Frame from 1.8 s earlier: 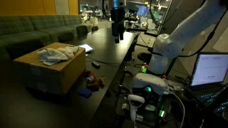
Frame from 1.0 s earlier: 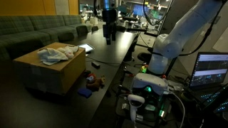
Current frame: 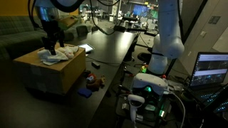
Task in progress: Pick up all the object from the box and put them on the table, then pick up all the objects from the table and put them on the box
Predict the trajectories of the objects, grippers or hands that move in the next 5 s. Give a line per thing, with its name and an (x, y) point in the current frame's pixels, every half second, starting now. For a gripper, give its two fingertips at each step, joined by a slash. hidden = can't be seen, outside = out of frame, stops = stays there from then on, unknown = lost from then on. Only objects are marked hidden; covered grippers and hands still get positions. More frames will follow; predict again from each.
white cloth: (52, 56) (52, 56) (52, 56) (52, 57) (52, 57) (52, 56) (52, 56) (54, 55) (64, 50) (85, 53) (98, 57)
gripper: (63, 46)/(55, 54) (48, 51)/(39, 59) (52, 53)/(44, 61) (57, 54)/(50, 62) (59, 56)/(53, 62) (57, 58)/(54, 61) (55, 56)/(54, 57) (54, 42)/(53, 43) (67, 34)/(66, 34) (89, 36)/(88, 36) (103, 44)/(102, 44)

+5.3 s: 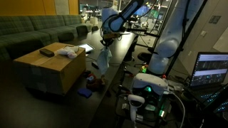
white cloth: (104, 60) (104, 65) (105, 69) (105, 73) stops
gripper: (107, 48)/(107, 48) (109, 56)/(108, 56) (108, 64)/(107, 64) (110, 64)/(105, 65) (106, 61)/(99, 63) (103, 61)/(96, 63) (101, 62)/(95, 63) (100, 64)/(95, 66) (100, 65)/(95, 67) (99, 61)/(94, 63) (99, 62)/(94, 64)

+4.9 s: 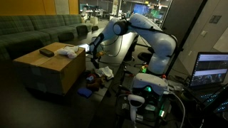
black rectangular eraser: (96, 65) (96, 65) (96, 65) (95, 64) (96, 61) (97, 59) (96, 52) (88, 46) (70, 49) (62, 53) (56, 57)
gripper: (99, 61)/(94, 64) (101, 63)/(96, 66) (99, 64)/(96, 65) (97, 63)/(96, 64) (98, 62)/(96, 63) (100, 59)/(98, 60) (100, 52)/(98, 54) (92, 44)/(89, 46) (75, 48)/(72, 50) (60, 56)/(57, 59) (54, 61)/(51, 64)

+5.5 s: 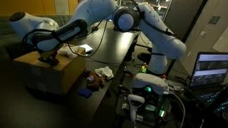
black rectangular eraser: (47, 53) (47, 53) (47, 53) (47, 53) (47, 53) (47, 53) (47, 53) (47, 53) (44, 50) (41, 45) (49, 40)
gripper: (56, 59)/(53, 62) (56, 55)/(49, 61) (54, 46)/(45, 54) (53, 43)/(43, 50) (55, 45)/(46, 50) (55, 50)/(47, 55) (55, 51)/(48, 56) (54, 52)/(48, 55) (50, 52)/(45, 54) (45, 45)/(40, 47) (55, 39)/(50, 42)

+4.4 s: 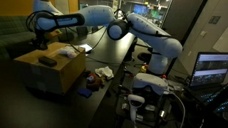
black rectangular eraser: (40, 46) (46, 41) (58, 39) (72, 39) (87, 45) (98, 58) (99, 66) (95, 71) (97, 73) stops
gripper: (45, 46)/(39, 49) (53, 40)/(48, 43) (64, 37)/(59, 39) (77, 38)/(73, 41) (92, 45)/(88, 47) (102, 59)/(98, 61) (102, 67)/(98, 68) (98, 70)/(94, 70) (99, 69)/(95, 69) (99, 68)/(91, 69) (93, 72)/(85, 72)

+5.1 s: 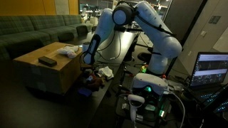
red and black plush toy: (90, 76) (90, 76) (90, 76) (91, 77) (91, 75) (93, 68) (90, 54) (76, 41) (56, 40) (46, 49) (48, 52)
gripper: (92, 72)/(84, 73) (94, 75)/(86, 76) (96, 75)/(88, 77) (96, 77)/(91, 78) (95, 76)/(93, 77) (96, 69)/(94, 70) (93, 54)/(92, 55) (79, 39)/(77, 40) (57, 40)/(55, 41) (47, 48)/(45, 49) (51, 50)/(47, 51)

